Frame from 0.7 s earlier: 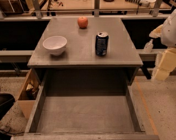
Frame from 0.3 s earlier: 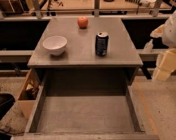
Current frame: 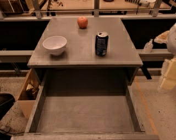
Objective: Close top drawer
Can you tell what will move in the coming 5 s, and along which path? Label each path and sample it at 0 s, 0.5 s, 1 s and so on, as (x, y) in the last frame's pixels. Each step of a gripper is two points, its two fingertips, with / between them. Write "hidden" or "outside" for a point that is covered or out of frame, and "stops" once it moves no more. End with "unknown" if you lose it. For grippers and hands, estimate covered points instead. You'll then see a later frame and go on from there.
gray wooden drawer with knob: (86, 102) (86, 102) (86, 102) (86, 102) (86, 102) (86, 102) (86, 102) (86, 102) (86, 102) (86, 101) (86, 98)
white robot gripper with yellow fingers: (155, 40)/(161, 91) (161, 71)/(167, 104) (164, 101)/(167, 118) (163, 122)/(164, 128) (159, 127)/(161, 133) outside outside outside outside outside outside

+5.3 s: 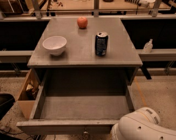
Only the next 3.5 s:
gray wooden drawer with knob: (86, 95) (86, 91) (86, 87) (86, 85) (86, 82) (86, 79) (86, 76) (86, 74)
white robot gripper with yellow fingers: outside outside (107, 135)/(110, 138) (104, 124)/(106, 126) (100, 112)/(103, 114) (100, 109)/(103, 111) (100, 106)/(103, 108) (100, 104)/(103, 106)

